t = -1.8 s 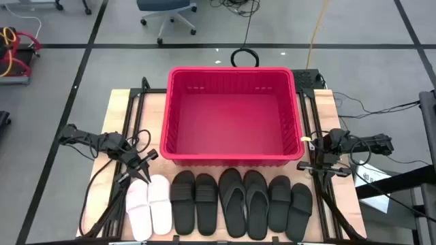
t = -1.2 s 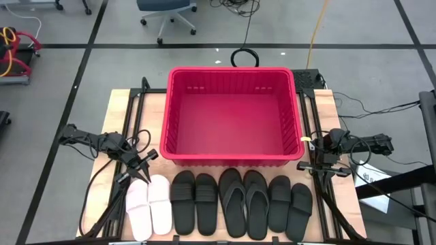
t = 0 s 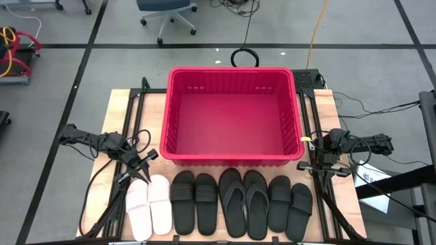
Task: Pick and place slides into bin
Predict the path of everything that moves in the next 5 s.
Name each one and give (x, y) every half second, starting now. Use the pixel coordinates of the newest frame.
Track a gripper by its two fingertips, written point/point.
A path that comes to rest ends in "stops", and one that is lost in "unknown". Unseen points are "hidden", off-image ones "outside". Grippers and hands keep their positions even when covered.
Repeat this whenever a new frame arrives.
robot's left gripper: (150, 184)/(149, 185) (150, 184)/(149, 185) (150, 184)/(149, 185) (150, 184)/(149, 185) (154, 178)/(152, 180) (150, 166)/(149, 168) (141, 156)/(139, 158) (146, 159)/(144, 161) (146, 159)/(145, 161) (150, 160)/(148, 162) (159, 168)/(158, 170)
robot's right gripper: (322, 192)/(322, 192) (322, 192)/(322, 192) (298, 173)/(298, 173) (298, 174)/(298, 174) (305, 171)/(305, 171) (301, 165)/(301, 165) (303, 161)/(303, 161) (310, 156)/(310, 156) (297, 148)/(297, 148) stops

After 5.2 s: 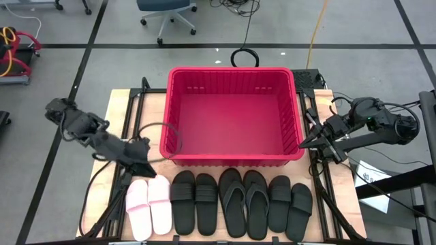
robot's left gripper: (156, 178)/(155, 179) (140, 197)/(140, 199) (142, 203)/(142, 205) (139, 199)/(139, 201) (137, 199)/(137, 208) (138, 200)/(139, 208) (138, 198)/(139, 206) (139, 197)/(140, 205) (138, 197)/(139, 205) (137, 200)/(138, 202) (137, 201)/(137, 201)

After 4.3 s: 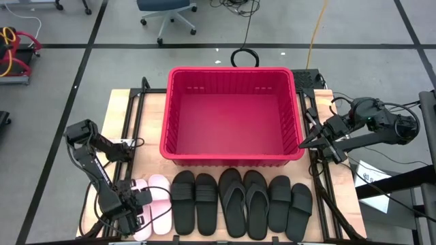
pink slide: (140, 210) (137, 207) (134, 204) (133, 201) (152, 189) (160, 158) (173, 114) (191, 104) (194, 110) (197, 118) (196, 122)
robot's left gripper: (137, 198)/(139, 204) (137, 201)/(137, 201) (133, 197)/(133, 197) (129, 188)/(129, 188) (152, 171)/(152, 171) (162, 144)/(162, 144) (168, 96)/(169, 96) (190, 90)/(190, 90) (195, 98)/(195, 98) (197, 107)/(197, 107) (197, 112)/(197, 112)

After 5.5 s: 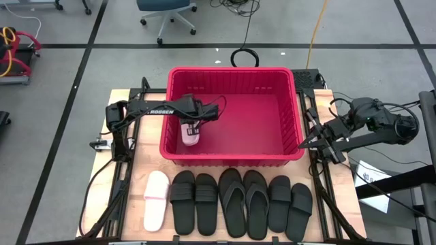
robot's left gripper: (190, 113)/(190, 113) (191, 115)/(191, 115) (191, 115)/(191, 116) (191, 114)/(192, 119) (187, 107)/(190, 112) (168, 135)/(170, 142) (159, 176)/(161, 183) (152, 202)/(154, 209) (155, 199)/(156, 205) (158, 195)/(160, 200) (156, 188)/(157, 193)

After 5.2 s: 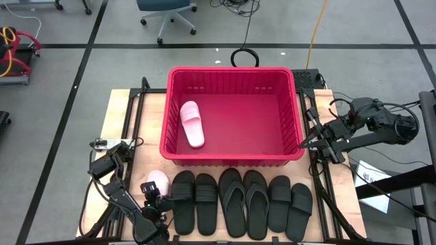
pink slide: (156, 200) (155, 202) (154, 201) (156, 188) (159, 166) (176, 144) (201, 121) (215, 110) (213, 115) (211, 120) (211, 122)
robot's left gripper: (156, 187)/(158, 192) (154, 190)/(154, 191) (152, 190)/(152, 190) (146, 185)/(146, 185) (162, 160)/(162, 160) (180, 103)/(180, 103) (207, 89)/(207, 89) (216, 98)/(216, 98) (213, 107)/(213, 107) (211, 111)/(211, 111) (212, 113)/(212, 116)

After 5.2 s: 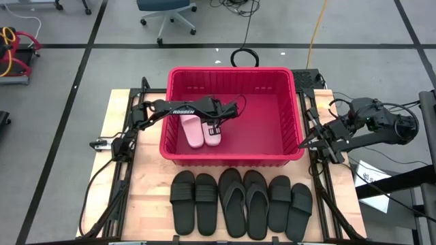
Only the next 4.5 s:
robot's left gripper: (211, 112)/(212, 116) (213, 102)/(214, 108) (207, 100)/(209, 107) (201, 117)/(204, 125) (201, 119)/(204, 127) (199, 120)/(201, 129) (198, 121)/(200, 129) (197, 121)/(198, 129) stops
robot's right gripper: (298, 148)/(298, 148) (298, 147)/(298, 147) (298, 147)/(298, 147) (303, 149)/(303, 149) (318, 167)/(318, 167) (318, 191)/(318, 191) (321, 206)/(321, 206) (317, 210)/(317, 210) (315, 206)/(316, 203) (304, 199)/(305, 194)

